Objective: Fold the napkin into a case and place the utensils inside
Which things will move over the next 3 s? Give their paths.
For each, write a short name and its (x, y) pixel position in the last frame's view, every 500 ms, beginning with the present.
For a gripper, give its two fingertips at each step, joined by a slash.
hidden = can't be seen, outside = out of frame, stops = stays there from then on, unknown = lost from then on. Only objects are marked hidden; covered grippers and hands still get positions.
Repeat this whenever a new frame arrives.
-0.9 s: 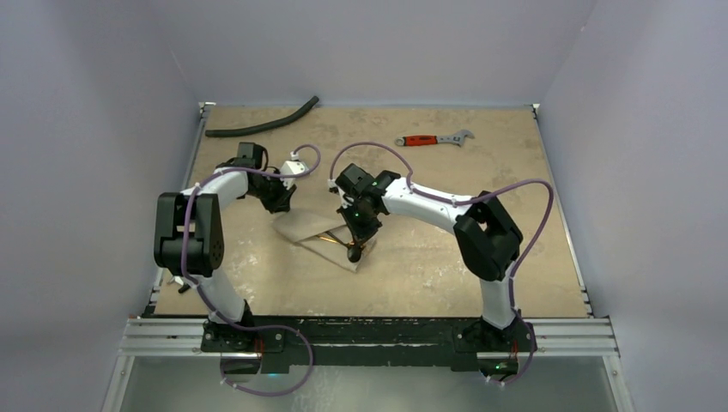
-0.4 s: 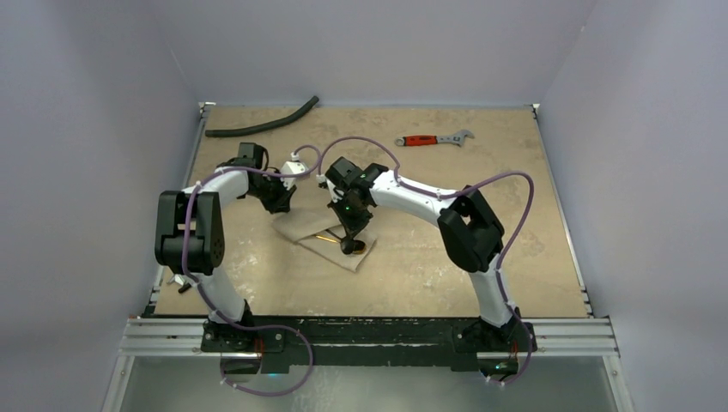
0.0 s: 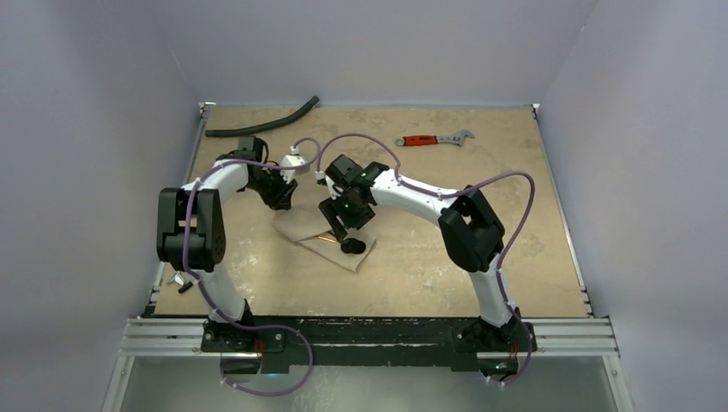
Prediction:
left gripper: (276, 209)/(289, 207) (264, 191)/(279, 187) (267, 218)/(281, 217) (268, 228)/(282, 229) (267, 221)/(281, 222) stops
right gripper: (340, 238)/(361, 229) (379, 196)/(400, 191) (437, 197)/(475, 211) (466, 198)/(510, 220) (465, 200)/(510, 211) (461, 201)/(508, 205) (461, 200)/(507, 205)

